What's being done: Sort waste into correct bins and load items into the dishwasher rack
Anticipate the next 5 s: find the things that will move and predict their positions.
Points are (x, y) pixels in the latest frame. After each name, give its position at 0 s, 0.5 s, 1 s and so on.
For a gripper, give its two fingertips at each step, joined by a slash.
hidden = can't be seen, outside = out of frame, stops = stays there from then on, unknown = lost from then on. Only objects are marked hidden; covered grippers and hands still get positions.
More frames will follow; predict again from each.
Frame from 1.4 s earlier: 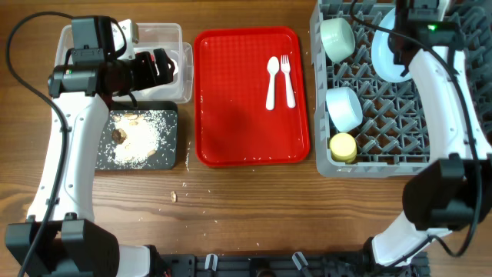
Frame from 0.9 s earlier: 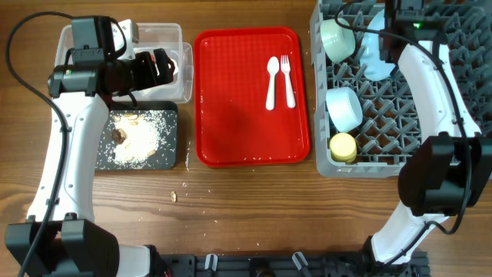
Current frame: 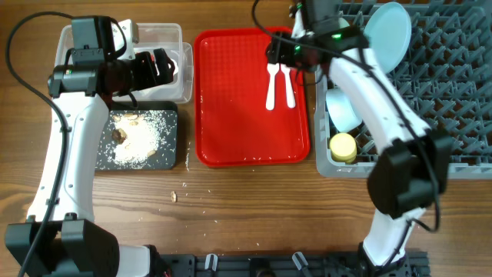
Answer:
white plastic spoon: (272, 82) (270, 83) (268, 83) (267, 84) (293, 87) (387, 91) (387, 129) (387, 143) stops
robot's right gripper: (268, 52)/(291, 57) (268, 73)/(282, 77) (268, 75)/(277, 79) (267, 80)/(268, 80) (280, 70)/(281, 70) (411, 77)/(412, 77) (404, 110)/(409, 116) (344, 58)/(373, 68) (267, 59)/(299, 57) (272, 73)/(293, 70) (279, 75)/(292, 74)

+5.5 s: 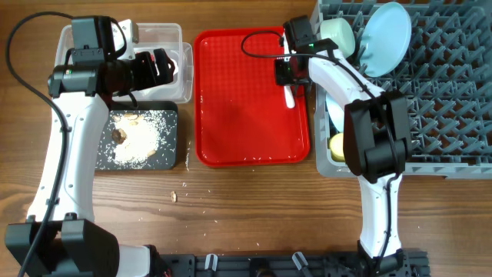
white plastic fork: (287, 81) (286, 82) (320, 74) (379, 99) (387, 112) (382, 121) (376, 129) stops
robot's right gripper: (284, 78)/(287, 77) (284, 81)/(285, 81) (310, 56)/(311, 56) (405, 90)/(406, 92) (391, 96)/(404, 112) (404, 79)/(442, 105) (407, 104)/(446, 130) (395, 92)/(438, 105) (362, 131)/(397, 137) (356, 138)/(393, 141) (354, 138)/(391, 140)

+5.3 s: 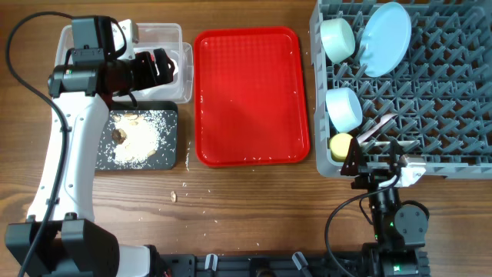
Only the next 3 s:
robot's left gripper: (137, 75)/(173, 66) (144, 71)/(182, 70) (142, 128)/(182, 134) (141, 145)/(180, 151) stops

